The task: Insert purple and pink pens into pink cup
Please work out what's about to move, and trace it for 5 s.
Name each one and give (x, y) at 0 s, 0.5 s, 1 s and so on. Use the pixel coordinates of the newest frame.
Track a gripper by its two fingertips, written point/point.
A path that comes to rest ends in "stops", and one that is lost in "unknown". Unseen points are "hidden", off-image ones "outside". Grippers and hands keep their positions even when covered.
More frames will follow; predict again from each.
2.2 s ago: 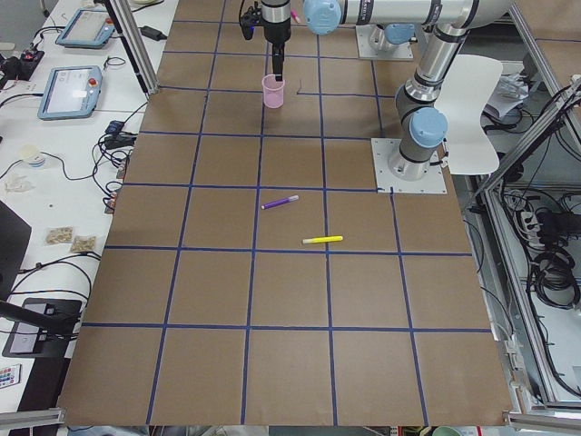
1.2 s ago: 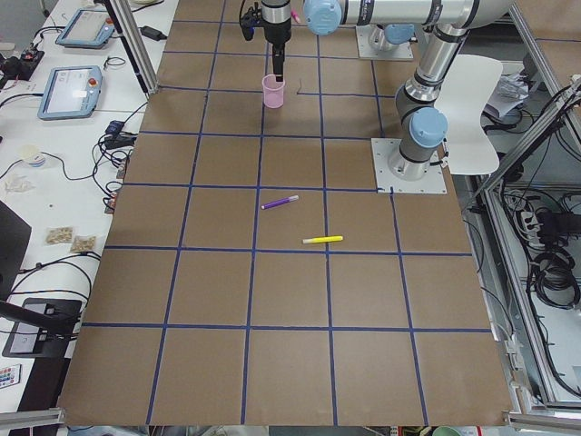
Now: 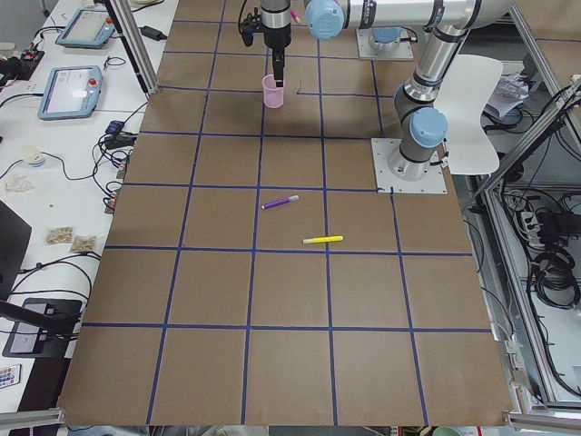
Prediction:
purple pen: (280, 202) (280, 202) (280, 202) (280, 202) (280, 202) (280, 202) (276, 199) (271, 196) (266, 193) (263, 192) (261, 191)
pink pen: (293, 15) (293, 15) (293, 15) (293, 15) (293, 15) (293, 15) (293, 15) (294, 15) (294, 15) (287, 15) (278, 15)
robot's left gripper: (278, 100)/(277, 80) (268, 143)/(263, 122) (267, 183)/(259, 163) (268, 206)/(259, 186) (269, 212)/(260, 192) (270, 214)/(262, 196) (269, 213)/(262, 199) (266, 208)/(264, 204) (251, 202)/(249, 198) (244, 198)/(242, 195) (243, 198)/(242, 194)
robot's right gripper: outside outside outside (288, 1)/(272, 6) (289, 8)/(276, 13) (290, 7)/(277, 12) (293, 9)/(280, 13) (295, 11)/(284, 15) (291, 12)/(287, 13) (286, 6)/(283, 6) (273, 1)/(269, 1)

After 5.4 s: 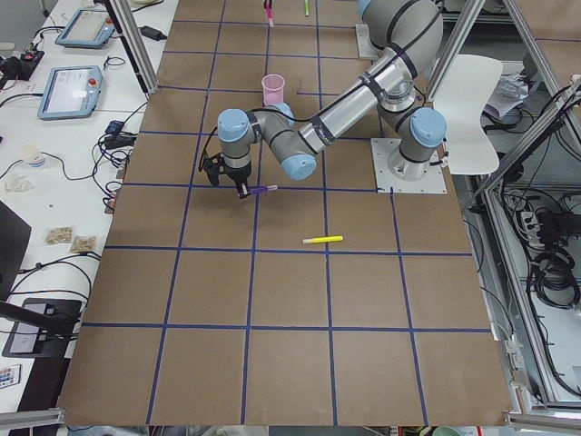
purple pen: (259, 190) (259, 190) (259, 190) (259, 190) (259, 190) (259, 190) (254, 167) (245, 127) (244, 93) (249, 79) (255, 78)
pink pen: (270, 15) (272, 41) (274, 59) (274, 63) (273, 69) (273, 81) hidden hidden (273, 86) stops
robot's left gripper: (243, 198)/(242, 194) (243, 198)/(242, 194) (243, 198)/(242, 194) (243, 198)/(242, 194) (244, 198)/(242, 194) (243, 198)/(242, 194) (238, 188)/(237, 184) (227, 136)/(226, 133) (226, 94)/(225, 90) (237, 76)/(236, 73) (244, 73)/(243, 70)
robot's right gripper: (269, 13)/(265, 13) (272, 33)/(268, 32) (278, 53)/(274, 52) (277, 51)/(273, 50) (275, 59)/(271, 58) (272, 65)/(266, 63) (277, 57)/(258, 52) (275, 25)/(254, 17) outside outside outside

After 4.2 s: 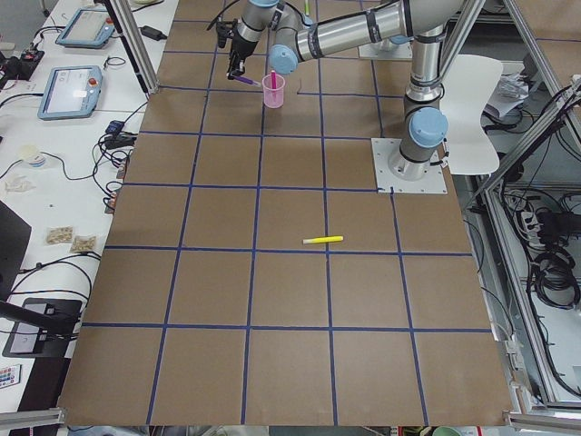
purple pen: (245, 80) (251, 79) (258, 77) (263, 77) (266, 79) (268, 82) (270, 86) (272, 91) stops
robot's left gripper: (229, 82)/(229, 78) (240, 73)/(239, 70) (247, 74)/(246, 71) (249, 75)/(248, 72) (254, 78)/(253, 75) (255, 81)/(253, 75) (258, 80)/(253, 64) (252, 76)/(247, 60) (259, 76)/(257, 59) (274, 82)/(276, 65) (285, 86)/(286, 68)

